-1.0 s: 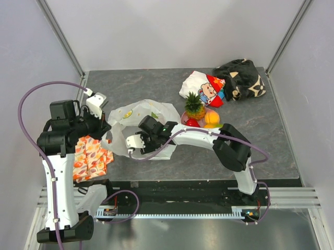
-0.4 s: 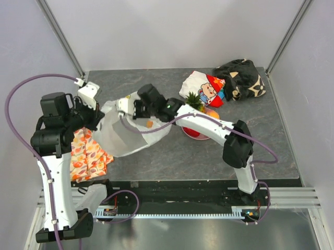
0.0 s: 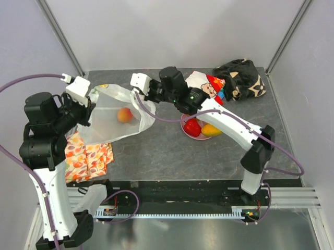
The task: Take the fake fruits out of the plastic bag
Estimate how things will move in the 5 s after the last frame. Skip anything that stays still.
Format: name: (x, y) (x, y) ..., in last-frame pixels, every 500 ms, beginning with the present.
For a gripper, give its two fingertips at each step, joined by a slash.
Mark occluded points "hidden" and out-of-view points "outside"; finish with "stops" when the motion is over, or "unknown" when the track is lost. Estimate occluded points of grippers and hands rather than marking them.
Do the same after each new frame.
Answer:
white plastic bag: (117, 114) (132, 123) (135, 125) (137, 125) (140, 125) (137, 130) (137, 131) (139, 130) (139, 129) (145, 125) (143, 121)
fake peach: (124, 115) hidden hidden hidden (140, 122) (144, 127) (146, 128) (147, 129) (147, 130) (137, 121) (180, 94)
robot's left gripper: (95, 102)/(95, 102) (111, 136)/(111, 136) (117, 128)/(117, 128) (121, 125)/(121, 125) (122, 121)/(122, 121) (120, 130)/(120, 130) (120, 130)/(120, 130) (120, 129)/(120, 129) (119, 121)/(119, 121) (118, 116)/(118, 116) (111, 111)/(111, 111)
robot's right gripper: (142, 91)/(142, 91) (165, 135)/(166, 123) (141, 128)/(141, 116) (138, 142)/(137, 135) (135, 141)/(135, 134) (133, 133)/(138, 120) (137, 130)/(144, 116) (141, 131)/(147, 118) (142, 134)/(146, 123) (137, 125)/(139, 112) (170, 97)/(176, 86)

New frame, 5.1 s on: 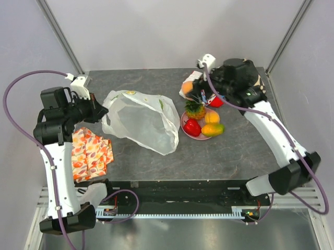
white plastic bag: (142, 121) (138, 123) (136, 123) (136, 123) (136, 123) (136, 123) (136, 123) (136, 123) (135, 120) (131, 105) (129, 93)
fake peach: (189, 89) (220, 115) (215, 120) (203, 120) stops
robot's left gripper: (108, 109)/(108, 109) (107, 106)/(107, 106) (108, 108)/(108, 108) (106, 108)/(106, 108) (107, 108)/(107, 108) (107, 107)/(107, 107) (108, 107)/(108, 107) (108, 107)/(108, 107) (108, 103)/(108, 103) (113, 65)/(113, 65) (119, 66)/(127, 68)
robot's right gripper: (186, 94)/(194, 84) (218, 117)/(228, 111) (205, 123)/(212, 115) (199, 124)/(205, 115) (198, 123)/(205, 114) (198, 123)/(205, 114) (197, 123)/(207, 111) (197, 120)/(208, 108) (202, 114)/(215, 102) (219, 89)/(237, 84) (218, 88)/(235, 84)

